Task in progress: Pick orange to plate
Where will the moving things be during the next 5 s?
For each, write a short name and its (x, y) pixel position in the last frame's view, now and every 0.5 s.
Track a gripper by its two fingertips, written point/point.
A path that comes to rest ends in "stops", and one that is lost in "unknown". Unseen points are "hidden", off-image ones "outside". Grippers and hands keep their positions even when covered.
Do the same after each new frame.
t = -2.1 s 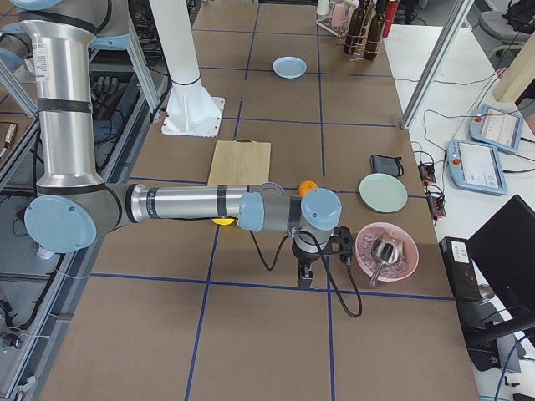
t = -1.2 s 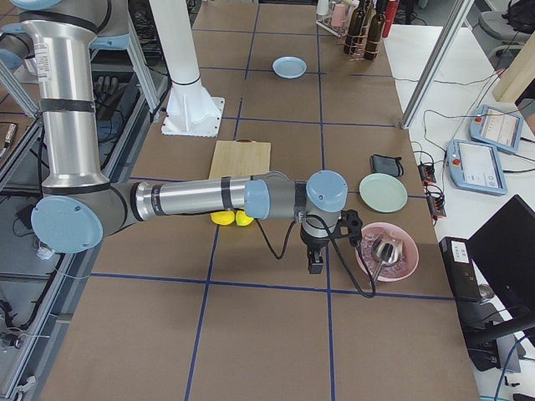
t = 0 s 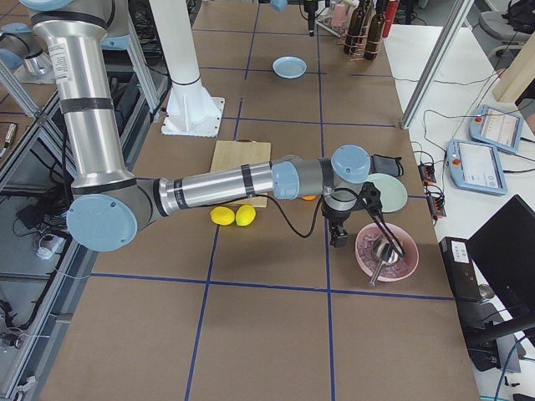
light blue plate: (289, 68) (289, 68) (289, 68) (289, 68) (289, 68) (289, 68) (289, 68) (296, 64) (304, 60) (308, 77) (306, 91)
left gripper: (312, 37)/(312, 33) (298, 49)/(298, 45) (294, 55)/(294, 52) (291, 60)/(291, 56) (291, 61)/(291, 58) (290, 61)/(290, 58) (290, 61)/(290, 58) (297, 55)/(297, 53) (304, 49)/(304, 47) (305, 66)/(305, 64) (304, 77)/(303, 74)
right gripper: (339, 246)/(338, 239) (338, 244)/(337, 236) (337, 243)/(337, 235) (337, 242)/(336, 235) (337, 242)/(336, 235) (337, 242)/(336, 235) (337, 242)/(336, 235) (338, 239)/(336, 231) (338, 234)/(337, 226) (331, 217)/(330, 210) (326, 206)/(326, 199)

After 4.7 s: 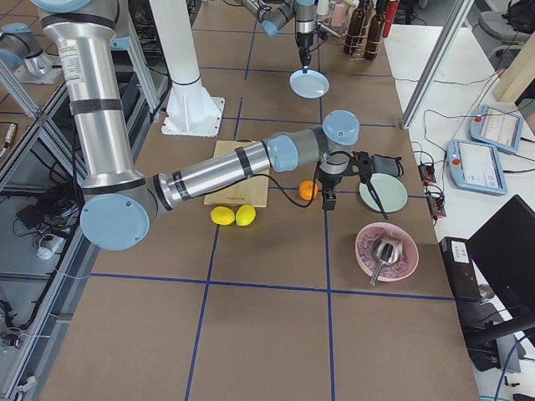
light blue plate: (309, 84) (303, 96) (297, 108) (292, 119) stops
orange fruit: (308, 190) (308, 190) (308, 190) (308, 190) (308, 190) (308, 190) (308, 190) (308, 189) (307, 172) (304, 145) (300, 123)
left gripper: (305, 74)/(305, 71) (303, 80)/(301, 77) (301, 87)/(297, 83) (299, 92)/(293, 88) (303, 80)/(299, 76) (306, 68)/(304, 64) (306, 68)/(304, 63) (306, 68)/(304, 63) (308, 60)/(307, 56) (312, 47)/(311, 44) (315, 38)/(314, 34)
right gripper: (329, 210)/(328, 203) (325, 203)/(324, 196) (321, 195)/(321, 189) (318, 189)/(318, 182) (318, 190)/(317, 183) (318, 191)/(316, 184) (315, 195)/(312, 186) (313, 196)/(311, 186) (310, 179)/(309, 169) (306, 152)/(305, 143) (301, 130)/(300, 121)

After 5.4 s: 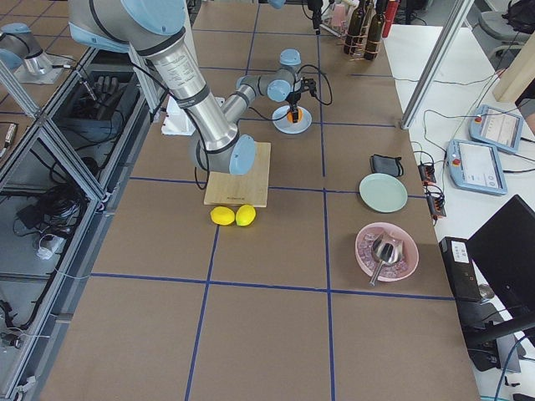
left gripper: (318, 35)/(318, 32) (316, 25)/(315, 22) (309, 15)/(308, 12) outside outside outside outside outside outside outside outside
right gripper: (295, 123)/(294, 114) (296, 123)/(295, 114) (302, 117)/(301, 110) (318, 140)/(319, 134) (339, 180)/(344, 175) (336, 229)/(340, 223) (328, 279)/(332, 272) (321, 293)/(324, 285) (314, 299)/(316, 290) (308, 305)/(309, 296) (307, 306)/(308, 297)

